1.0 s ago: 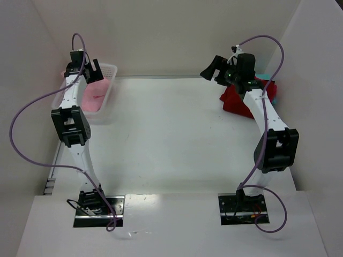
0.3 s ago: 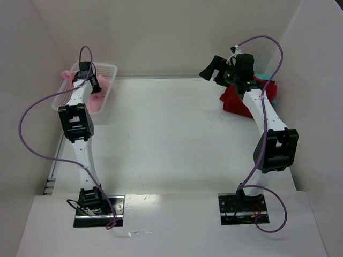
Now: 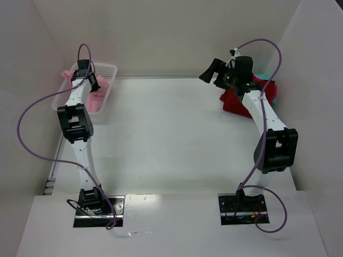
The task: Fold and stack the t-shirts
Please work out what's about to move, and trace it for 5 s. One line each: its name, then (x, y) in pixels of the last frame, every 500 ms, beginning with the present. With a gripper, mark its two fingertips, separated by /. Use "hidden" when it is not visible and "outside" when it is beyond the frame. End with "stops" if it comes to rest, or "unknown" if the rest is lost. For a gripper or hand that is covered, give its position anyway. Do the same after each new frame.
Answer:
pink t-shirt: (90, 93) (93, 74) (128, 90) (157, 133) (159, 131) (172, 107) (186, 118) (190, 133) stops
robot's left gripper: (94, 90)/(94, 90) (78, 37)/(78, 37) (130, 55)/(130, 55) (136, 101)/(136, 101) (150, 83)/(150, 83) (196, 69)/(196, 69) (190, 110)/(203, 122) (142, 93)/(159, 94) (152, 109)/(165, 110) (154, 112)/(166, 113) (154, 114)/(165, 114)
robot's right gripper: (200, 77)/(213, 82) (203, 79)/(216, 82) (206, 87)/(219, 89) (204, 93)/(217, 94) (188, 105)/(200, 104) (200, 101)/(214, 101) (217, 99)/(234, 102) (203, 109)/(218, 114) (201, 117)/(214, 123) (200, 124)/(212, 130) (201, 127)/(207, 130)

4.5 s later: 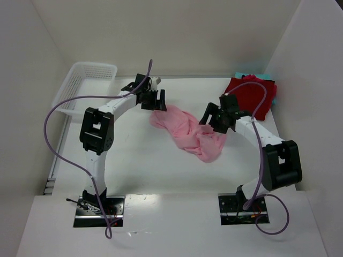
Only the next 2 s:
pink t-shirt: (190, 133) (190, 133) (190, 132) (193, 108) (175, 69)
robot's left gripper: (154, 109)/(166, 110) (154, 114)/(165, 114) (161, 114)/(161, 114) (150, 87)/(150, 87) (104, 43)/(104, 43)
robot's right gripper: (200, 123)/(213, 129) (200, 126)/(209, 130) (204, 125)/(204, 125) (216, 76)/(216, 76) (248, 48)/(248, 48)

